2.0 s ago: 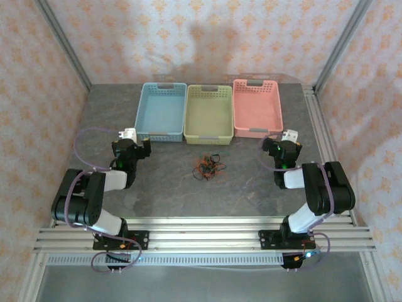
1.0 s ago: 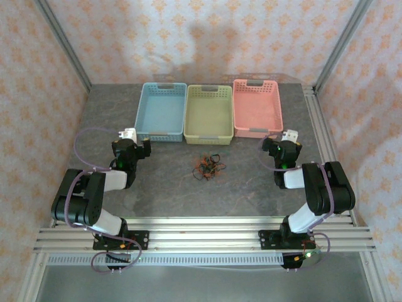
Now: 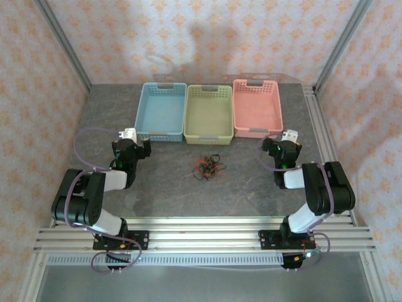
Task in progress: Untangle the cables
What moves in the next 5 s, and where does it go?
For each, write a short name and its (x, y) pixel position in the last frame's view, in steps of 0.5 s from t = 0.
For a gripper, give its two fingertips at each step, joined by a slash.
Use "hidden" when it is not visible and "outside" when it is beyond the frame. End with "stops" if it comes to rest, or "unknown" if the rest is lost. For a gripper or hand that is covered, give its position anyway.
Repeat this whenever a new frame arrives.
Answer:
robot's left gripper: (122, 141)/(144, 140) (119, 131)/(143, 129) (116, 134)/(136, 124) (157, 148)/(174, 141) (175, 156)/(192, 155) (177, 152)/(193, 152) (182, 157)/(199, 158) (184, 159)/(200, 160) (184, 159)/(200, 160) (187, 160)/(200, 161) (198, 156)/(208, 158)
robot's right gripper: (271, 137)/(292, 142) (278, 133)/(300, 140) (284, 122)/(303, 131) (238, 120)/(251, 125) (219, 141)/(229, 143) (218, 139)/(227, 139) (217, 154)/(225, 154) (216, 158)/(220, 158) (218, 158)/(218, 158) (217, 153)/(217, 153) (219, 153)/(219, 153)

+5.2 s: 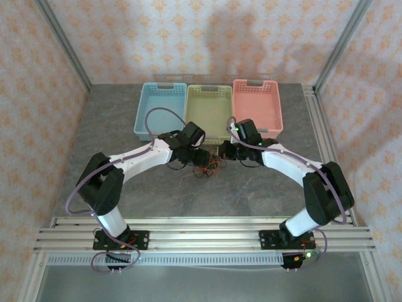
orange cable: (209, 165) (209, 165) (209, 165) (208, 161) (207, 157) (205, 157) (205, 160) (201, 165) stops
black cable: (209, 165) (209, 165) (209, 165) (210, 162) (212, 159) (214, 158) (211, 160) (207, 166) (204, 169) stops
green cable: (209, 165) (209, 165) (209, 164) (210, 159) (211, 154) (213, 153) (211, 157) (206, 162) (204, 164) stops
robot's left gripper: (196, 160)/(206, 161) (194, 161)/(204, 162) (199, 160)/(204, 160) (196, 157)/(196, 157) (179, 155)/(179, 155) (176, 155)/(176, 155) (189, 155)/(189, 155) (193, 155)/(193, 155) stops
robot's right gripper: (219, 152)/(219, 152) (219, 152)/(219, 152) (219, 152)/(219, 152) (220, 152)/(220, 152) (233, 148)/(233, 148) (235, 146)/(235, 146) (219, 144)/(227, 144) (207, 155)/(213, 154) (203, 155)/(210, 154) (199, 148)/(205, 142) (193, 160)/(198, 149)

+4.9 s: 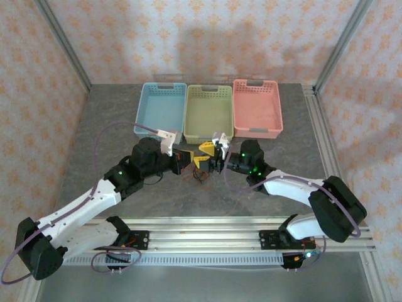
orange cable: (200, 169) (203, 166) (206, 163) (209, 160) (209, 160) (209, 160) (210, 158) (212, 156) stops
black cable: (203, 170) (206, 168) (209, 166) (212, 164) (212, 164) (212, 164) (211, 164) (209, 161) (206, 161) (201, 162) (195, 162)
green cable: (204, 165) (206, 164) (208, 164) (210, 164) (210, 164) (210, 165) (210, 165) (212, 162) (212, 163) (209, 167) (202, 170)
robot's left gripper: (193, 154)/(193, 154) (194, 154)/(194, 154) (184, 151)/(198, 155) (189, 153)/(202, 156) (206, 161)/(217, 164) (208, 165)/(214, 167) (206, 165)/(206, 165) (197, 164)/(197, 164) (187, 159)/(187, 159) (175, 154)/(175, 154) (165, 150)/(165, 150)
robot's right gripper: (195, 158)/(200, 148) (196, 153)/(196, 153) (207, 146)/(207, 146) (225, 134)/(225, 134) (227, 134)/(227, 134) (228, 135)/(228, 135) (234, 134)/(234, 134) (253, 133)/(253, 133) (260, 133)/(260, 133) (263, 134)/(263, 134) (269, 136)/(269, 136)

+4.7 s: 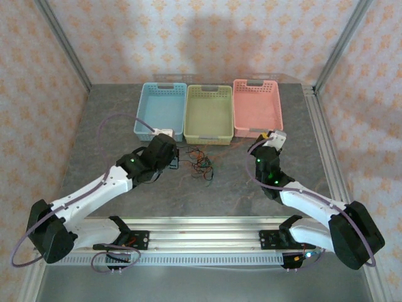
orange cable: (210, 155) (213, 153) (215, 153) (217, 153) (217, 153) (217, 154) (216, 154) (216, 154) (218, 153) (220, 152) (217, 154)
robot's left gripper: (173, 152)/(173, 152) (160, 149)/(160, 149) (156, 148)/(156, 148) (168, 156)/(182, 156) (199, 138)/(212, 141) (197, 149)/(207, 150) (195, 151)/(201, 150) (199, 146)/(199, 146) (186, 150)/(186, 150) (165, 156)/(165, 156) (170, 156)/(170, 156)
robot's right gripper: (265, 134)/(265, 134) (273, 137)/(273, 137) (278, 138)/(278, 138) (268, 135)/(268, 136) (265, 135)/(265, 135) (263, 135)/(264, 135) (261, 136)/(261, 136) (260, 136)/(260, 136) (269, 135)/(269, 135) (277, 136)/(277, 136) (267, 133)/(277, 137)

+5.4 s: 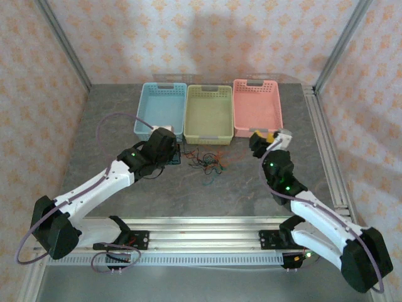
orange cable: (212, 158) (207, 160) (205, 161) (205, 162) (205, 164) (205, 164) (206, 163) (210, 161) (213, 165) stops
black cable: (202, 161) (202, 162) (199, 165) (199, 165) (199, 165) (199, 165) (198, 166) (199, 165) (198, 170) (197, 173) (198, 174)
green cable: (212, 171) (212, 172) (212, 172) (212, 172) (212, 172) (212, 172) (212, 172) (213, 174) (211, 179) stops
robot's left gripper: (176, 151)/(176, 151) (187, 145)/(187, 145) (189, 142)/(189, 142) (186, 159)/(196, 159) (194, 152)/(201, 152) (195, 151)/(200, 152) (196, 154)/(197, 154) (200, 146)/(200, 146) (199, 157)/(199, 157) (201, 156)/(201, 156) (203, 158)/(203, 158)
robot's right gripper: (257, 131)/(268, 134) (219, 145)/(226, 142) (217, 145)/(224, 141) (220, 143)/(228, 139) (220, 143)/(228, 139) (220, 143)/(228, 139) (220, 143)/(228, 139) (220, 143)/(228, 139) (217, 146)/(225, 141) (209, 154)/(217, 147) (207, 157)/(211, 152)

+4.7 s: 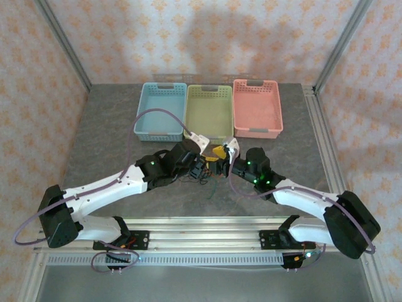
orange cable: (214, 168) (214, 168) (215, 163) stops
black cable: (197, 173) (198, 174) (198, 172) (200, 170) (201, 169) stops
robot's left gripper: (202, 156)/(202, 156) (204, 159)/(204, 159) (202, 159)/(206, 161) (202, 159)/(209, 165) (206, 160)/(214, 165) (205, 160)/(212, 164) (201, 163)/(209, 167) (199, 156)/(208, 161) (205, 155)/(214, 159) (207, 155)/(216, 157) (213, 156)/(217, 156)
robot's right gripper: (206, 158)/(213, 151) (210, 154)/(210, 153) (220, 144)/(220, 144) (220, 144)/(220, 144) (222, 143)/(222, 143) (223, 146)/(223, 146) (226, 143)/(226, 143) (230, 140)/(230, 140) stops

